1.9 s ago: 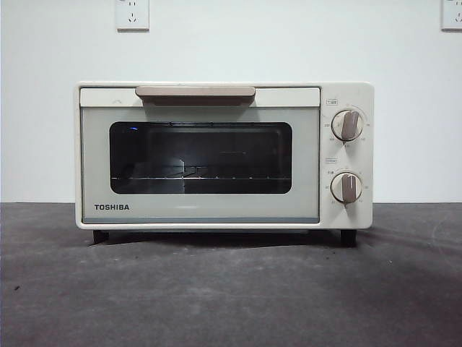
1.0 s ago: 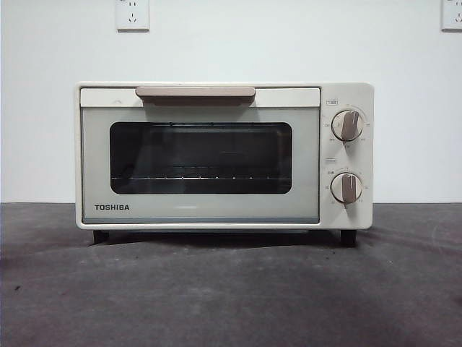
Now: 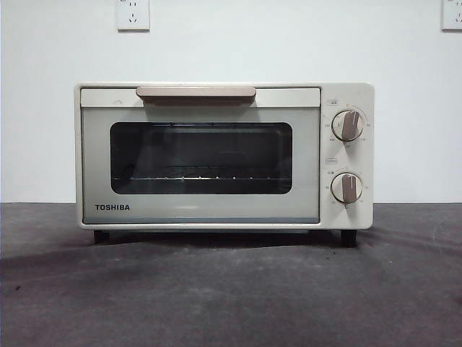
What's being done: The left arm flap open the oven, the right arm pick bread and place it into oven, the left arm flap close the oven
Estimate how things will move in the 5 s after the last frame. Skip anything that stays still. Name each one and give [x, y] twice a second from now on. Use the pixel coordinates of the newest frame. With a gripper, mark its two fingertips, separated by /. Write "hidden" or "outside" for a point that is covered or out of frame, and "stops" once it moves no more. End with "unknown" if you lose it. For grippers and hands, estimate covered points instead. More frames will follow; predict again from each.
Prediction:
golden bread roll: hidden hidden hidden hidden hidden hidden hidden [461, 226] [448, 107] hidden hidden
left gripper: outside outside outside outside outside outside outside outside [105, 6]/[110, 3] [141, 42]/[148, 37] [173, 86]/[180, 82]

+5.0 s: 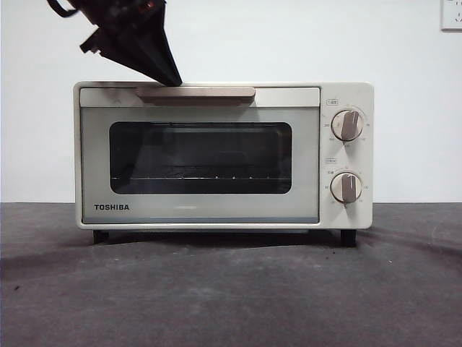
oven door with glass window: [200, 155] [200, 155] [198, 154] [197, 157] [195, 173] [194, 227] [193, 239] stops
golden bread roll: hidden hidden hidden hidden hidden hidden hidden [323, 43] [266, 102] [238, 141] [238, 153]
left gripper: [174, 87]/[181, 84] [179, 89]/[186, 85] [180, 93]/[188, 88] [178, 105]/[186, 98] [156, 148]/[165, 142] [158, 191]/[168, 184] [135, 145]/[146, 138] outside outside outside outside
right gripper: outside outside outside outside outside outside outside [295, 27]/[336, 39] [251, 82]/[281, 96] [230, 124]/[254, 137] [233, 137]/[254, 150]

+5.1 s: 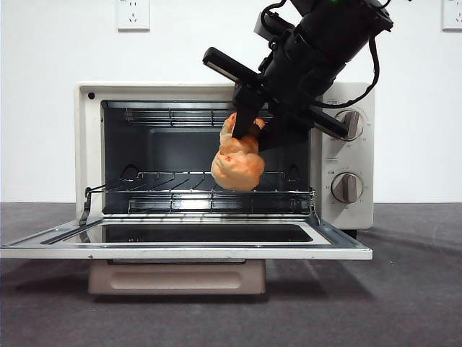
oven door with glass window: [193, 239] [193, 239] [193, 239] [193, 239] [193, 239] [193, 239] [194, 238] [194, 214] [199, 167] [201, 155] [201, 155]
golden bread roll: [238, 154] [238, 153] [236, 168] [236, 168] [236, 168] [236, 168] [236, 168] [239, 160] [238, 154] [237, 159] [237, 160]
left gripper: outside outside outside outside outside outside [1, 280]/[7, 277] [22, 257]/[28, 252] [75, 180]/[80, 174] [104, 90]/[107, 85] outside
right gripper: [234, 139]/[255, 152] [222, 133]/[263, 158] [214, 115]/[269, 142] [216, 56]/[274, 97] [271, 0]/[328, 38] outside outside outside outside outside outside

